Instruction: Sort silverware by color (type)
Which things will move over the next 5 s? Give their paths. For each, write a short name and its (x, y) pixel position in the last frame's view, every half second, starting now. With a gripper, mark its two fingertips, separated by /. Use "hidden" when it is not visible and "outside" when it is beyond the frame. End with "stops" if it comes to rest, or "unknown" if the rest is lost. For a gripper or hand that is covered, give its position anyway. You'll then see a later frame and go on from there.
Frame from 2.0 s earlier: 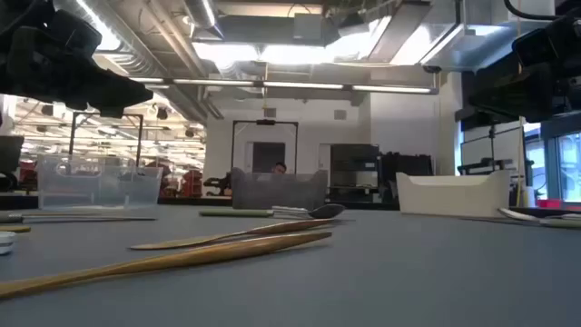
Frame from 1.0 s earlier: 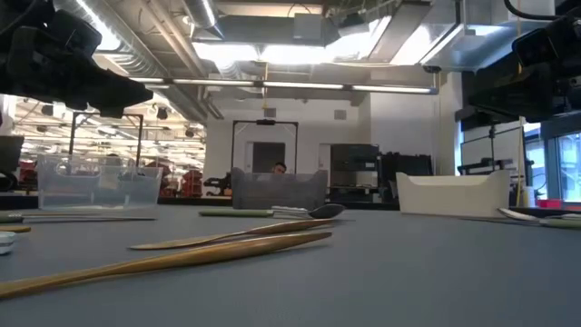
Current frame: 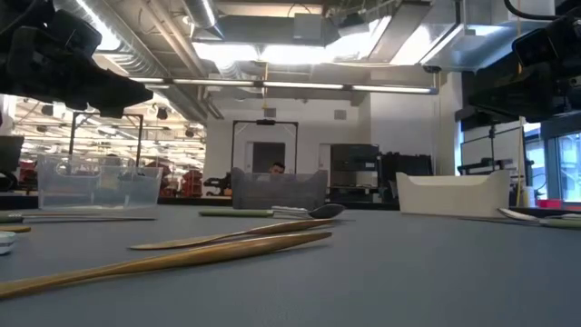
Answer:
spoon with mint green handle: (556, 217) (556, 217) (556, 217) (556, 217) (556, 217) (556, 217) (556, 216) (548, 199) (489, 145) (438, 131) (450, 162)
robot's left gripper: (151, 95)/(143, 90) (156, 66)/(150, 61) (160, 42)/(154, 34) (165, 53)/(159, 44) (157, 24)/(148, 14) (156, 20)/(147, 10) (156, 20)/(147, 10) (157, 22)/(148, 11) (157, 21)/(149, 10) (161, 27)/(154, 16) (161, 28)/(154, 17)
robot's right gripper: (473, 100)/(472, 100) (456, 92)/(456, 93) (454, 121)/(454, 121) (500, 156)/(501, 156) (560, 198)/(563, 197) (558, 216)/(563, 211) (552, 223)/(553, 222) (539, 197)/(539, 197) (449, 133)/(449, 133) (424, 109)/(424, 109) (444, 155)/(444, 155)

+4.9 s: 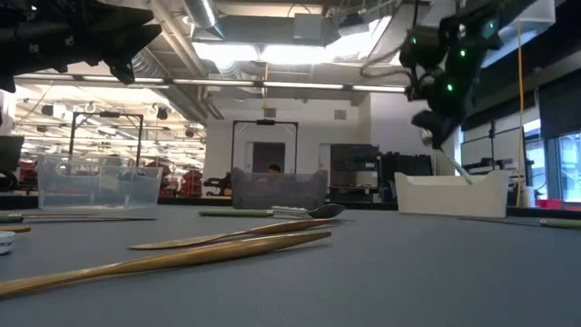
spoon with white handle: hidden hidden hidden hidden hidden hidden hidden hidden (468, 99) (454, 119) (441, 142)
robot's left gripper: (161, 28)/(154, 17) (161, 29)/(154, 18) (161, 28)/(153, 17) (160, 26)/(152, 15) (154, 7)/outside outside outside outside outside (151, 4)/outside (160, 41)/(152, 39)
robot's right gripper: (437, 149)/(437, 149) (443, 160)/(443, 160) (438, 128)/(445, 129) (508, 82)/(513, 93) outside outside outside outside (473, 105)/(474, 104) (446, 115)/(446, 115) (435, 141)/(435, 141)

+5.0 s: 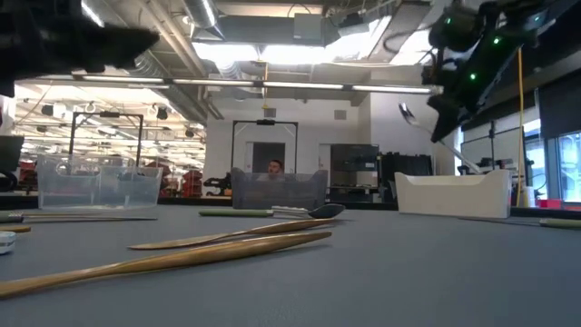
spoon with white handle: (441, 142) (471, 170) (463, 184) hidden hidden hidden hidden hidden hidden hidden hidden
spoon with white handle: (310, 212) (310, 212) (310, 212) (310, 212) (310, 212) (310, 212) (310, 208) (310, 199) (311, 190) (318, 162) (352, 120)
knife with olive green handle: (271, 215) (271, 215) (271, 215) (271, 215) (271, 215) (271, 215) (270, 213) (268, 208) (266, 204) (261, 205) (260, 213)
robot's left gripper: (160, 41)/(152, 39) (170, 82)/(167, 81) (168, 75)/(165, 74) (172, 71)/(170, 68) (175, 71)/(173, 67) (174, 70)/(174, 64) (174, 70)/(174, 63) (174, 70)/(174, 62) (174, 71)/(174, 64) (174, 77)/(174, 71) (174, 79)/(174, 73)
robot's right gripper: (435, 141)/(435, 141) (463, 169)/(463, 169) (457, 163)/(463, 162) (386, 117)/(392, 121) (318, 127)/(325, 132) (297, 182)/(305, 185) (290, 211)/(300, 210) (293, 218)/(297, 217) (295, 213)/(295, 213) (305, 158)/(306, 157) (336, 122)/(337, 121)

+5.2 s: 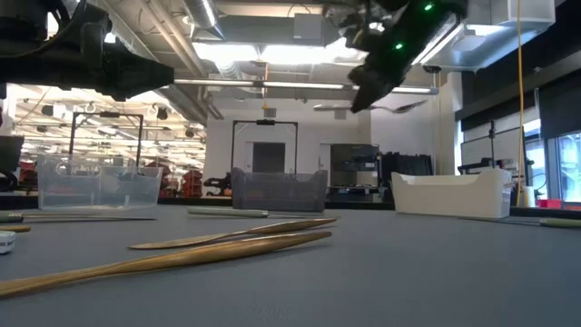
spoon with white handle: (370, 108) (412, 132) (434, 161) (439, 169) (440, 175) (442, 182) (443, 188) stops
spoon with pale handle: (5, 242) (5, 242) (5, 242) (5, 242) (5, 242) (5, 242) (5, 242) (5, 242) (5, 242) (5, 242) (8, 180)
robot's left gripper: (174, 79)/(174, 73) (174, 79)/(174, 73) (174, 79)/(174, 73) (174, 80)/(174, 74) (175, 80)/(174, 73) (177, 80)/(171, 74) (181, 80)/(168, 66) (95, 43)/(56, 9) outside outside outside
robot's right gripper: (355, 110)/(356, 110) (404, 136)/(405, 135) (427, 163)/(428, 162) (429, 169)/(432, 167) (364, 111)/(369, 113) (324, 110)/(327, 114) (315, 117)/(314, 117) (314, 105)/(313, 107) (312, 87)/(313, 92) (312, 85)/(313, 90) (310, 80)/(312, 86)

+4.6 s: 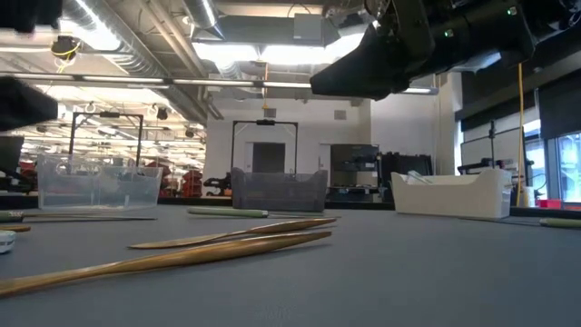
spoon with pale handle: (5, 242) (8, 165) (12, 88) (16, 11) (78, 18) (169, 23) (172, 25) (183, 35) (268, 45) (356, 77) (409, 134)
robot's left gripper: outside outside outside outside outside outside outside outside (198, 27)/(194, 22) (197, 23)/(191, 17) (197, 23)/(191, 17)
robot's right gripper: (312, 85)/(313, 90) (310, 80)/(312, 87) (310, 81)/(312, 88) (309, 78)/(311, 85) (299, 47)/(301, 57) (217, 9)/(225, 29) outside/(168, 8) (162, 19)/(164, 20) (261, 43)/(261, 43) (350, 83)/(350, 82) (411, 151)/(412, 150)

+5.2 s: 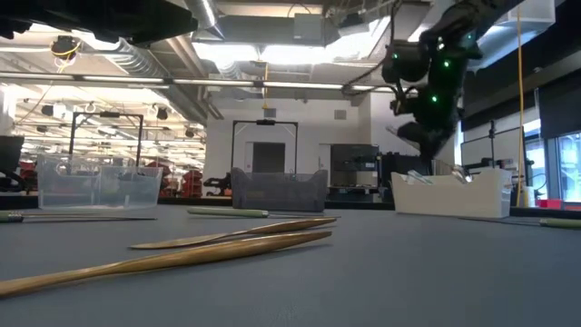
spoon with pale handle: (428, 155) (430, 176) (431, 184) stops
knife with olive green handle: (261, 214) (261, 214) (261, 214) (262, 214) (264, 214) (266, 214) (264, 214) (259, 186) (269, 123) (277, 135) (284, 160)
robot's left gripper: (197, 23)/(191, 17) (197, 23)/(191, 17) (204, 38)/(199, 34) (211, 67)/(208, 64) (213, 73)/(210, 70) (213, 72)/(210, 68) stops
robot's right gripper: (425, 163)/(426, 163) (434, 170)/(440, 166) (302, 97)/(308, 105) (262, 156)/(269, 158) (238, 202)/(243, 202) (243, 223)/(243, 223) (243, 224)/(243, 223) (237, 177)/(238, 177) (249, 97)/(250, 97) (268, 120)/(268, 120) (276, 153)/(276, 153)

